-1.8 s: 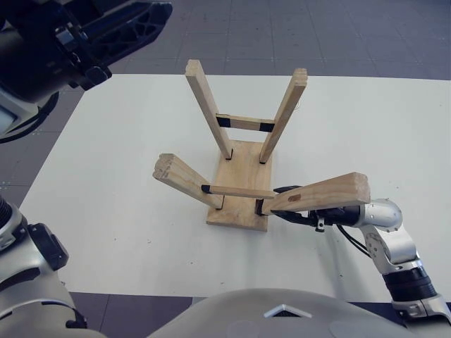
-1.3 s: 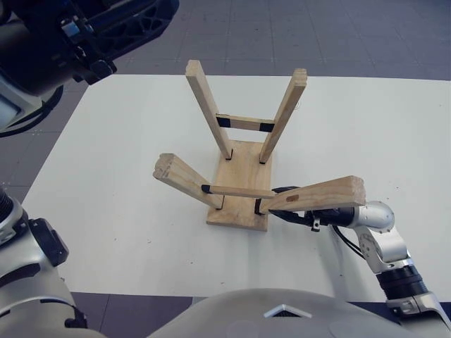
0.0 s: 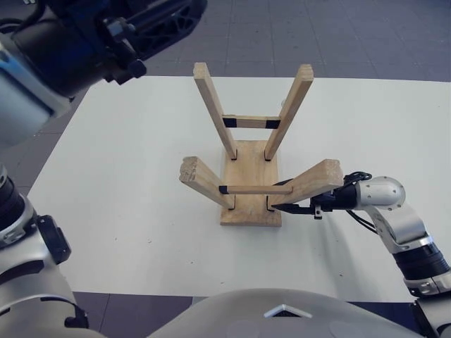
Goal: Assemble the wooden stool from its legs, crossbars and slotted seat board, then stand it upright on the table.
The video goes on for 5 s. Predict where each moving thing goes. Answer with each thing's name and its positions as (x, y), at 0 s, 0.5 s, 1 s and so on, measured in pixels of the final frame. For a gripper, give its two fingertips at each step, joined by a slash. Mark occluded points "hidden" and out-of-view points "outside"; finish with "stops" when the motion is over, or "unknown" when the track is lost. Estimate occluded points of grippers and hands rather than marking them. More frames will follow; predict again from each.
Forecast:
wooden stool: (252, 161) (251, 154) (255, 135) (259, 116) (260, 113) (260, 113) (261, 114) stops
wooden stool leg: (307, 186) (302, 177) (295, 155) (288, 133) (286, 129) (281, 127) (286, 128) (293, 131) (300, 133) stops
left gripper: (205, 0)/(192, 0) (280, 36)/(234, 30) (277, 56)/(232, 50) (274, 77)/(230, 70) (279, 86)/(235, 79) (274, 113)/(235, 106) outside outside outside outside (131, 10)/(117, 13)
right gripper: (271, 206)/(273, 185) (268, 199)/(273, 177) (265, 176)/(273, 158) (261, 154)/(273, 138) (259, 149)/(272, 133) (253, 146)/(267, 127) (272, 145)/(286, 120) (296, 144)/(310, 114) (320, 143)/(334, 108) (324, 41)/(361, 16) (290, 15)/(328, 5)

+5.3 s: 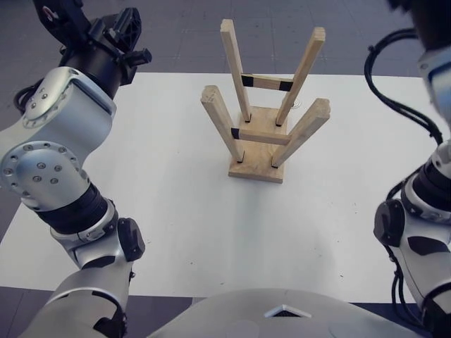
wooden stool: (263, 116) (263, 116) (274, 114) (275, 112) (272, 113) (270, 113) (269, 113) (267, 120) (265, 138) (264, 152) (267, 154)
wooden stool leg: (302, 133) (302, 133) (305, 134) (305, 133) (297, 134) (291, 135) (287, 135) (279, 146) (266, 170) (262, 189) (277, 190)
left gripper: (135, 9)/(122, 12) (142, 1)/(129, 4) (146, 0)/(133, 1) (220, 88)/(209, 86) (200, 22)/(185, 21) outside outside outside outside (147, 0)/(132, 0) (156, 0)/(141, 0)
right gripper: outside (288, 0)/(331, 0) (272, 58)/(311, 45) (319, 31)/(357, 24) (299, 114)/(328, 97) (288, 136)/(314, 115) (284, 134)/(310, 114) (274, 140)/(299, 118) (253, 155)/(274, 126) (239, 156)/(259, 123) (276, 29)/(309, 23)

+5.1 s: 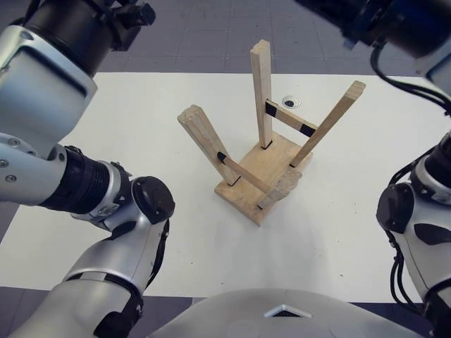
wooden stool: (267, 155) (266, 156) (265, 156) (260, 157) (245, 161) (253, 158) (257, 157) stops
wooden stool leg: (279, 190) (277, 187) (275, 189) (261, 193) (215, 200) (219, 191) (221, 187) stops
left gripper: (155, 0)/(140, 0) (199, 184)/(195, 164) (208, 190)/(203, 178) (206, 197)/(201, 192) (177, 205)/(172, 201) (209, 194)/(205, 188) (209, 174)/(201, 168) (208, 171)/(200, 165) (168, 170)/(159, 165) (195, 221)/(187, 196) (229, 188)/(216, 166)
right gripper: (285, 0)/(321, 0) outside outside (307, 156)/(317, 130) (299, 174)/(311, 142) (303, 180)/(312, 146) (326, 176)/(336, 143) (309, 206)/(313, 170) (342, 189)/(351, 156) (371, 162)/(378, 134) (360, 161)/(363, 133)

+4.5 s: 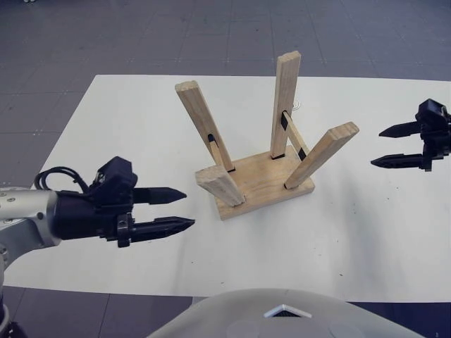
wooden stool: (257, 157) (257, 156) (256, 154) (257, 151) (258, 149) (267, 175) (279, 211) (276, 207) (273, 204) (273, 204) (277, 192)
wooden stool leg: (221, 187) (219, 184) (218, 180) (216, 175) (212, 164) (215, 172) (224, 191) (224, 184) (223, 181) (223, 181) (228, 166)
left gripper: (195, 221)/(187, 196) (229, 188)/(216, 166) (234, 176)/(223, 158) (231, 169)/(223, 153) (226, 152)/(220, 136) (223, 146)/(216, 139) (207, 148)/(198, 151) (160, 118)/(153, 126) (189, 221)/(183, 199) (243, 275)/(233, 236) (249, 246)/(240, 221)
right gripper: (371, 162)/(378, 134) (360, 161)/(363, 133) (338, 162)/(334, 134) (314, 160)/(306, 135) (301, 145)/(299, 132) (298, 128)/(296, 124) (306, 110)/(304, 121) (330, 87)/(332, 105) (376, 153)/(378, 143) (392, 202)/(389, 170) (388, 235)/(369, 197)

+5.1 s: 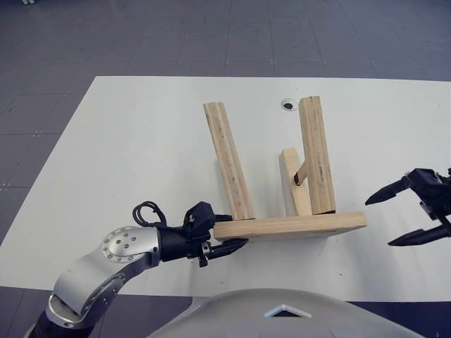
wooden stool: (278, 189) (261, 173) (261, 172) (261, 172) (258, 153) (255, 134) (254, 130) (254, 142) (254, 144) (254, 144) (270, 131)
wooden stool leg: (230, 162) (209, 155) (209, 152) (209, 150) (209, 157) (209, 165) (214, 176) (220, 189) (218, 192) (218, 192) (238, 177)
left gripper: (249, 240)/(240, 218) (242, 227)/(232, 210) (240, 225)/(230, 207) (239, 223)/(228, 205) (221, 175)/(211, 170) (204, 127)/(194, 135) (186, 92)/(186, 114) (171, 97)/(180, 127) (151, 83)/(147, 99) (113, 9)/(72, 11) (118, 32)/(44, 37)
right gripper: (388, 244)/(365, 204) (347, 237)/(330, 199) (329, 219)/(323, 189) (312, 201)/(315, 180) (308, 144)/(312, 138) (304, 87)/(309, 96) (307, 69)/(315, 89) (323, 87)/(327, 117) (317, 53)/(324, 78) (282, 0)/(314, 0) (275, 63)/(319, 38)

